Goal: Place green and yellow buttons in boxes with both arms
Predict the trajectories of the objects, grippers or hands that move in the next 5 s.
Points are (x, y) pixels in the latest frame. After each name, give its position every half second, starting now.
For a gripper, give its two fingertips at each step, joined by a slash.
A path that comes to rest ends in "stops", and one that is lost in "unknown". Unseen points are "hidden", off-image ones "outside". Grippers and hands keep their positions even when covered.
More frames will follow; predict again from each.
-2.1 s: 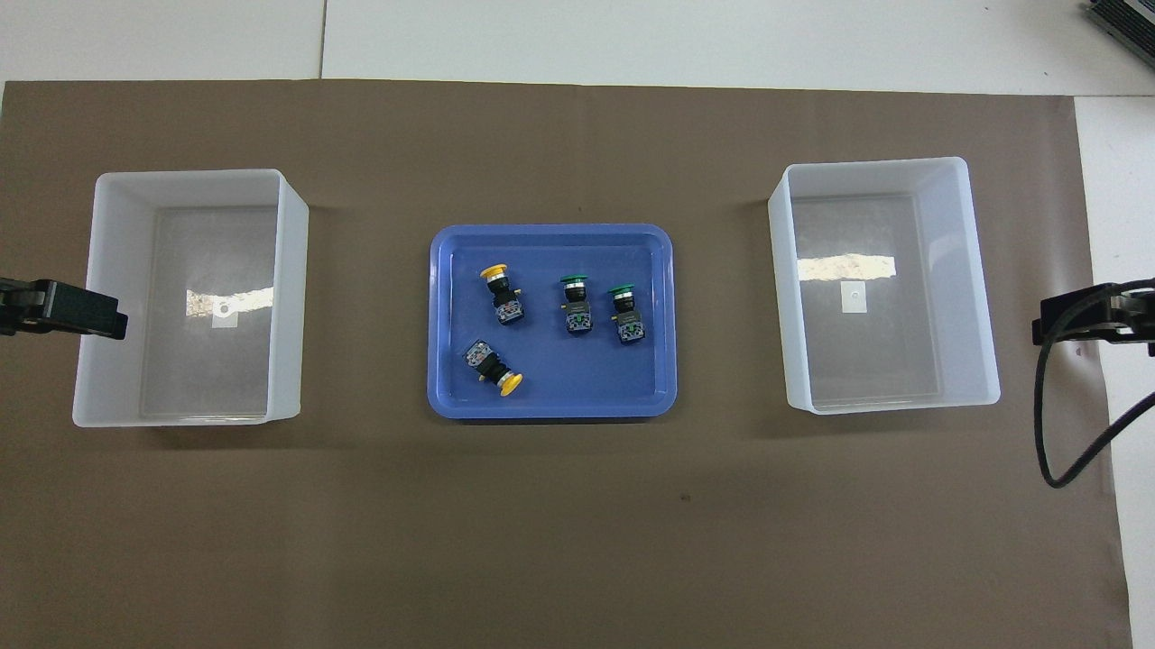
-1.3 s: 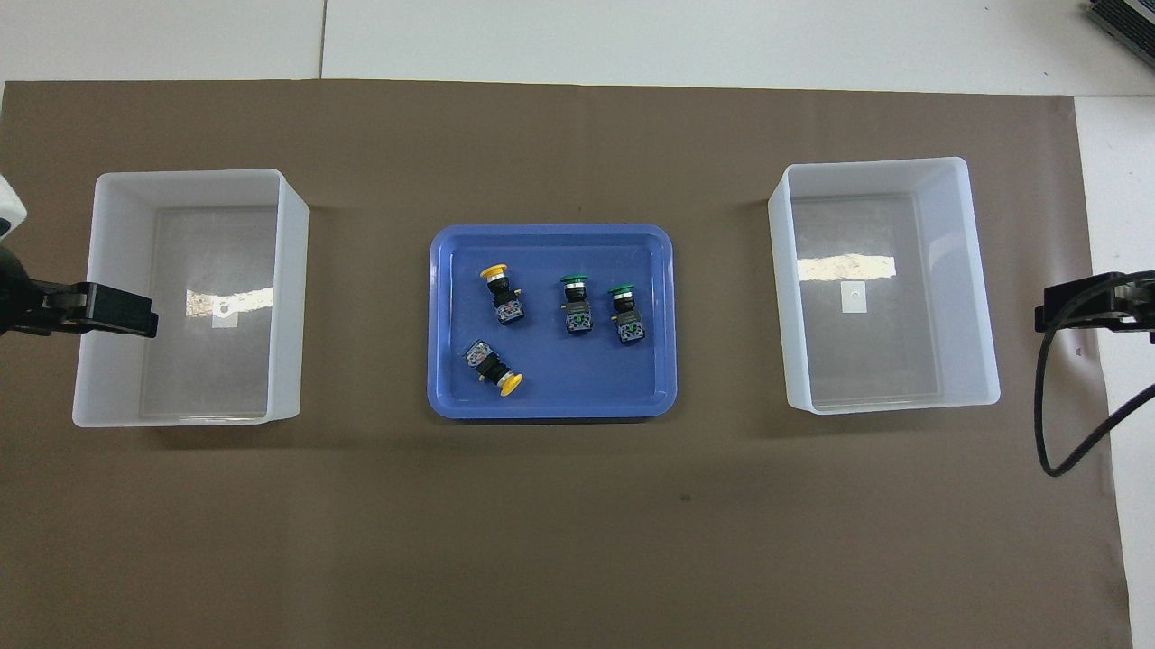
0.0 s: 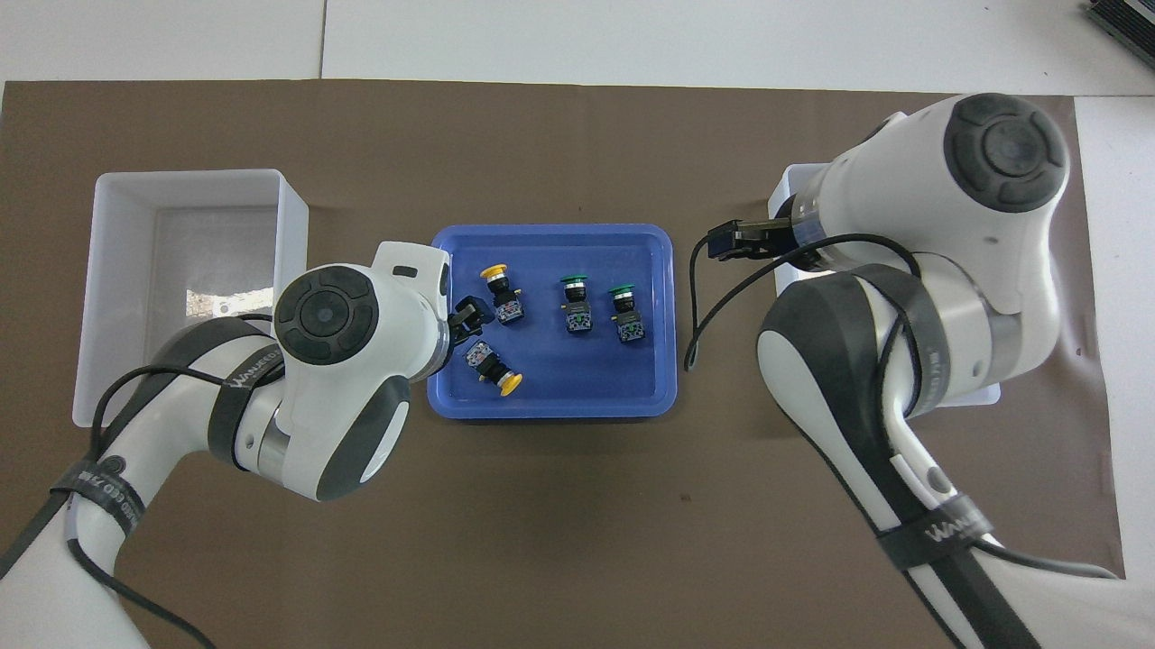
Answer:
yellow push button: (493, 368) (493, 368) (493, 368) (489, 357) (388, 321) (233, 290) (138, 283) (182, 269) (206, 267) (208, 265) hidden
green push button: (626, 314) (626, 314) (626, 314) (626, 314) (626, 314) (626, 314) (640, 307) (798, 273) (910, 278) (908, 293) (891, 297)
robot's left gripper: (470, 325)/(413, 366) (497, 330)/(449, 372) (496, 344)/(469, 368) (489, 333)/(467, 350) (388, 294)/(362, 311) (236, 260)/(206, 272) (133, 257)/(100, 260) (184, 248)/(154, 248) (213, 245)/(153, 242) (217, 221)/(140, 221) (398, 232)/(327, 250)
robot's right gripper: (804, 249)/(727, 250) (713, 266)/(647, 272) (681, 288)/(620, 299) (663, 295)/(608, 308) (642, 300)/(601, 311) (645, 305)/(609, 314) (652, 300)/(625, 306) (817, 261)/(786, 261) (940, 285)/(910, 286) (914, 288)/(887, 290) (940, 278)/(878, 282)

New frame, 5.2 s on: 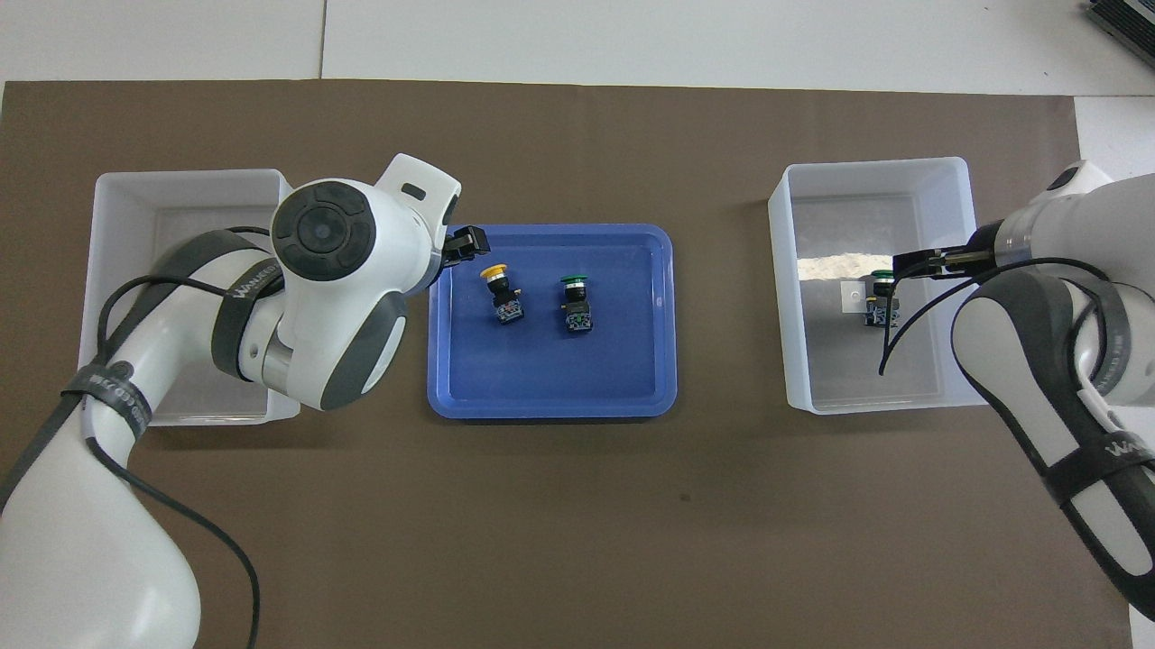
yellow push button: (502, 294) (502, 294) (495, 293) (448, 282) (330, 253) (213, 224) (235, 255) (244, 263) stops
green push button: (576, 303) (576, 303) (576, 303) (576, 303) (576, 303) (576, 303) (576, 303) (640, 288) (772, 281) (853, 293) (861, 306)
robot's left gripper: (465, 249)/(400, 271) (510, 261)/(453, 285) (506, 288)/(483, 296) (455, 259)/(433, 270) (309, 215)/(283, 223) (207, 207)/(181, 211) (247, 245)/(223, 249) (263, 242)/(204, 250) (228, 245)/(151, 254) (179, 235)/(84, 247) (116, 240)/(4, 242)
robot's right gripper: (968, 264)/(899, 268) (1035, 274)/(952, 267) (1039, 277)/(948, 272) (886, 257)/(803, 255) (696, 257)/(626, 255) (612, 284)/(549, 285) (608, 303)/(562, 304) (622, 297)/(593, 294) (801, 276)/(766, 270) (878, 293)/(847, 290) (882, 308)/(847, 305)

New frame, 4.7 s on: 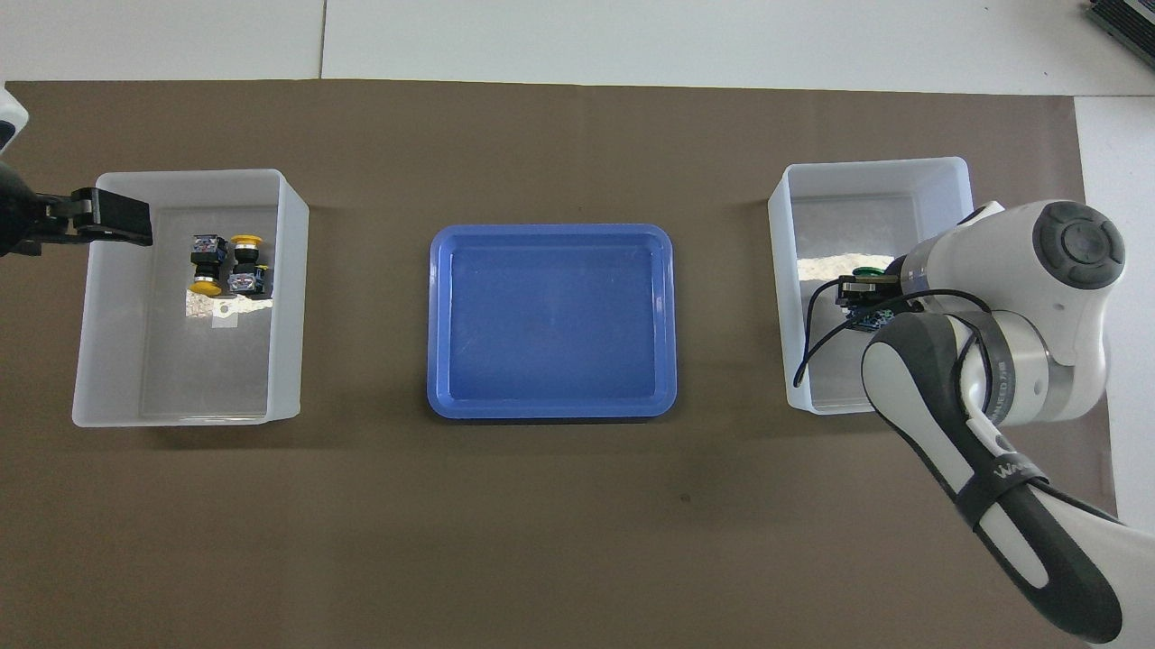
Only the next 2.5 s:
robot's left gripper: (140, 231)/(34, 241) (115, 260)/(1, 260) (106, 271)/outside (98, 296)/outside stops
robot's right gripper: (875, 300)/(845, 298) (896, 306)/(840, 301) (955, 267)/(882, 258) (1065, 279)/(971, 269) (1130, 306)/(1023, 293) (1122, 310)/(1017, 298)

